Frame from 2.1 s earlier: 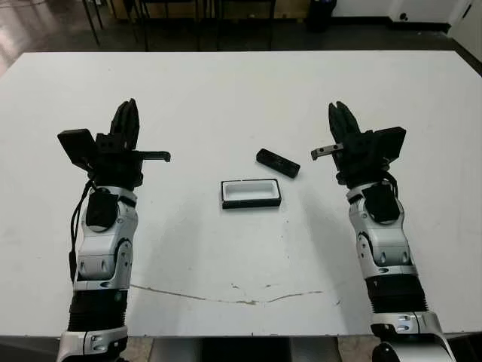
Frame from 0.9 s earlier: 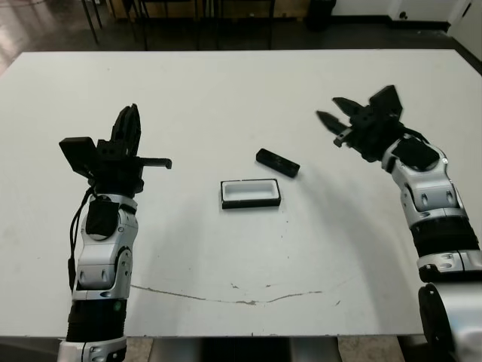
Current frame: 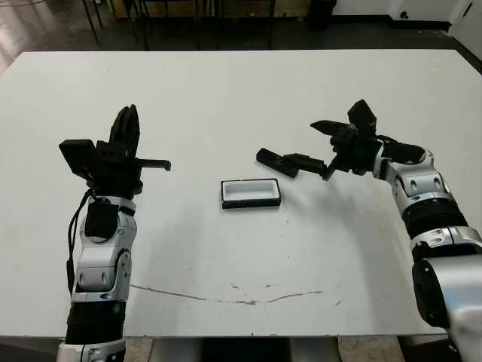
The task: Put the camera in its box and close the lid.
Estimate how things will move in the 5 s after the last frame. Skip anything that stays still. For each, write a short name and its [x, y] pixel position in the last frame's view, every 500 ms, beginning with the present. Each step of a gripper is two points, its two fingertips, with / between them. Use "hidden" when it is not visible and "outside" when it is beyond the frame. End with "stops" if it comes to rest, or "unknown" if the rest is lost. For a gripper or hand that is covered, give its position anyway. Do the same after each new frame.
small black camera: [278, 163] [278, 163] [278, 163] [278, 163] [278, 163] [277, 163] [278, 151] [266, 130] [256, 172] [257, 183] [252, 188]
left gripper: [127, 106]/[133, 104] [127, 107]/[134, 104] [128, 108]/[135, 105] [128, 110]/[136, 108] [130, 112]/[138, 110] [130, 114]/[137, 112] [130, 116]/[137, 114] [130, 114]/[137, 112] [131, 114]/[138, 112] [132, 115]/[139, 113] [133, 117]/[140, 115]
right gripper: [282, 156]/[310, 125] [277, 161]/[304, 130] [272, 166]/[299, 136] [276, 168]/[297, 145] [278, 170]/[290, 155] [277, 174]/[289, 159] [278, 163]/[289, 147] [271, 145]/[275, 125] [267, 183]/[264, 161] [268, 193]/[264, 172] [265, 197]/[260, 177]

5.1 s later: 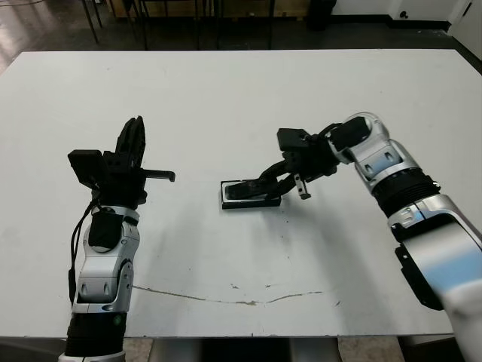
left gripper: [133, 118]/[140, 115] [134, 119]/[141, 117] [133, 121]/[141, 119] [133, 121]/[140, 119] [122, 122]/[132, 120] [72, 123]/[97, 124] [83, 152]/[141, 155] [78, 174]/[147, 169] [68, 190]/[139, 181] [68, 196]/[139, 186] [71, 200]/[140, 189]
right gripper: [264, 198]/[259, 178] [258, 198]/[251, 178] [256, 201]/[247, 177] [262, 202]/[249, 154] [266, 144]/[284, 89] [310, 149]/[333, 129] [311, 147]/[322, 138] [311, 153]/[319, 146] [310, 156]/[318, 148] stops

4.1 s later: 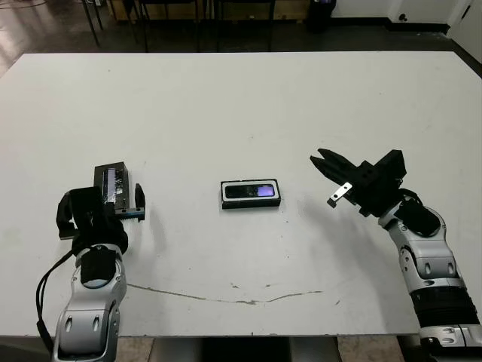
black box lid: [111, 192] [111, 192] [111, 192] [114, 187] [131, 164] [147, 141] [175, 132] [209, 159] [219, 168] [225, 176] [231, 185]
left gripper: [66, 193]/[138, 183] [69, 197]/[139, 186] [71, 201]/[140, 190] [77, 199]/[143, 189] [95, 172]/[152, 174] [113, 145]/[161, 159] [145, 127]/[177, 154] [185, 143]/[197, 173] [197, 150]/[204, 179] [202, 161]/[212, 188] [207, 173]/[219, 199]
right gripper: [310, 156]/[318, 149] [310, 158]/[318, 150] [311, 159]/[318, 152] [311, 161]/[319, 154] [313, 162]/[321, 155] [315, 163]/[322, 157] [318, 163]/[326, 156] [325, 156]/[332, 149] stops

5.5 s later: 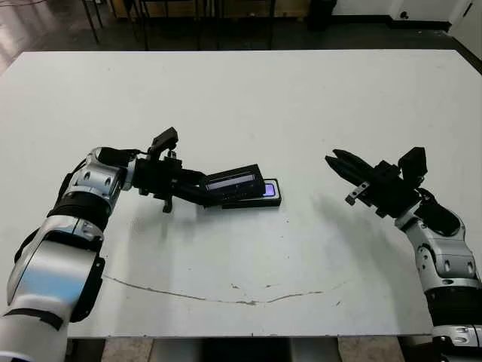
black box lid: [232, 186] [245, 188] [254, 190] [257, 190] [258, 190] [257, 192] [256, 192] [252, 193] stops
left gripper: [208, 176]/[218, 201] [221, 176]/[230, 205] [230, 177]/[238, 208] [233, 177]/[240, 209] [233, 177]/[240, 209] [233, 178]/[237, 205] [233, 178]/[236, 206] [243, 175]/[239, 218] [203, 151]/[198, 206] [172, 87]/[198, 136] [217, 115]/[239, 142]

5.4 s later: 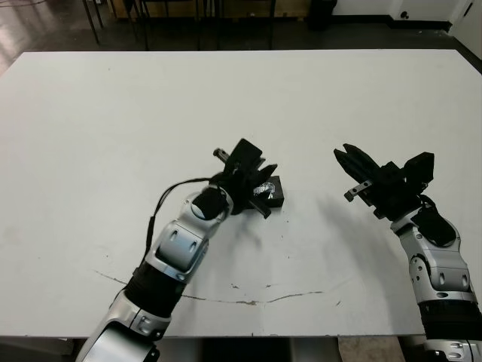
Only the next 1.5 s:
left gripper: [266, 158]/[277, 164] [269, 183]/[275, 188] [196, 130]/[207, 131] [138, 87]/[153, 86]
right gripper: [334, 149]/[343, 144] [332, 150]/[341, 145] [334, 140]/[345, 135] [336, 132]/[347, 127]

